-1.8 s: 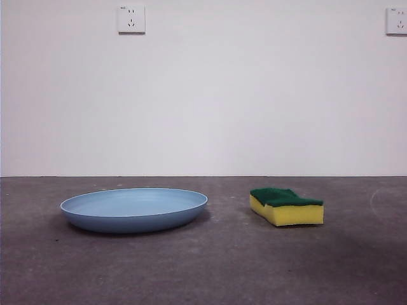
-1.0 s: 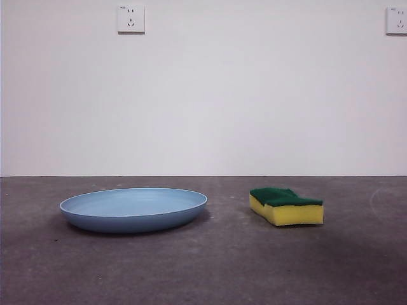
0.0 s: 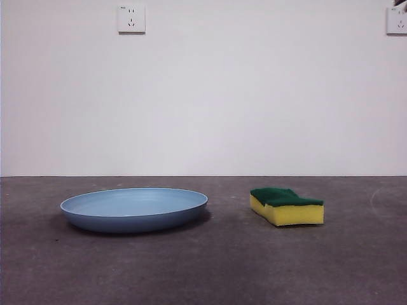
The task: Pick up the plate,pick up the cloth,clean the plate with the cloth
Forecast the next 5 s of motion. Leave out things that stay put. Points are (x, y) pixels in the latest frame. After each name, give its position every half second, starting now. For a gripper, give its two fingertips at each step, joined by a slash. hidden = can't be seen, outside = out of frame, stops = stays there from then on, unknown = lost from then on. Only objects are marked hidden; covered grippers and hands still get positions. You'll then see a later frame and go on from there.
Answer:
blue plate: (134, 210) (134, 210) (134, 210) (134, 210) (134, 210) (134, 210) (132, 199) (126, 147) (118, 106) stops
yellow and green sponge: (286, 207) (286, 207) (286, 207) (286, 207) (286, 207) (286, 207) (286, 207) (286, 207) (286, 207) (293, 204) (301, 197)
left gripper: outside (0, 67)/(32, 43) (30, 95)/(71, 73) (56, 151)/(100, 137) (62, 198)/(107, 191) (72, 212)/(95, 210) (79, 188)/(87, 188) (74, 129)/(79, 130) (66, 89)/(71, 90) (64, 91)/(70, 91) (68, 90)/(73, 90)
right gripper: (394, 5)/(405, 11) (369, 5)/(406, 23) (364, 8)/(406, 29) (365, 9)/(406, 31) (366, 11)/(406, 33) (366, 12)/(406, 34) (355, 4)/(399, 34) (318, 23)/(365, 52) (276, 95)/(324, 110) (259, 187)/(305, 185) (272, 208)/(306, 199)

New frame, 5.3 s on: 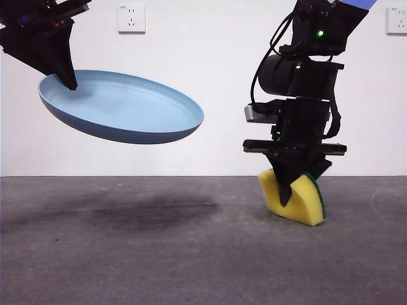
blue plate: (121, 107) (129, 105) (166, 87) (164, 95) (161, 96) (166, 89) (165, 92) (146, 110) (131, 155) (130, 207) (128, 210)
yellow and green sponge: (293, 197) (252, 78) (185, 63) (157, 81) (192, 85) (174, 78) (179, 84) (192, 80) (198, 44) (273, 6) (289, 82)
left gripper: (69, 90)/(74, 90) (76, 88)/(81, 88) (109, 81)/(114, 79) (107, 82)/(112, 80) (104, 83)/(108, 80) (108, 78)/(112, 76) (106, 79)/(111, 77) (89, 92)/(94, 91) (78, 139)/(85, 140) (73, 191)/(96, 190) (30, 70)/(70, 73)
right gripper: (284, 206)/(296, 197) (242, 88)/(255, 81) (177, 75)/(190, 67) (148, 97)/(161, 87) (187, 99)/(198, 89) (168, 96)/(180, 84) (172, 105)/(184, 92) (185, 93)/(197, 83) (189, 54)/(202, 46) (261, 14)/(275, 7) (280, 93)/(293, 84)

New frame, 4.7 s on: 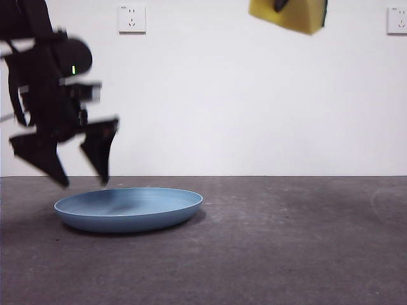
yellow and green sponge: (289, 3) (289, 130) (291, 198) (296, 198) stops
left gripper: (67, 187)/(105, 184) (8, 0)/(49, 6) outside outside outside outside outside outside (0, 42)/(1, 38) outside outside
right gripper: (277, 11)/(291, 4) (282, 144)/(294, 134) (281, 212)/(300, 201) (254, 183)/(308, 171) (258, 73)/(312, 71) (290, 15)/(326, 18) (343, 42)/(346, 44) stops

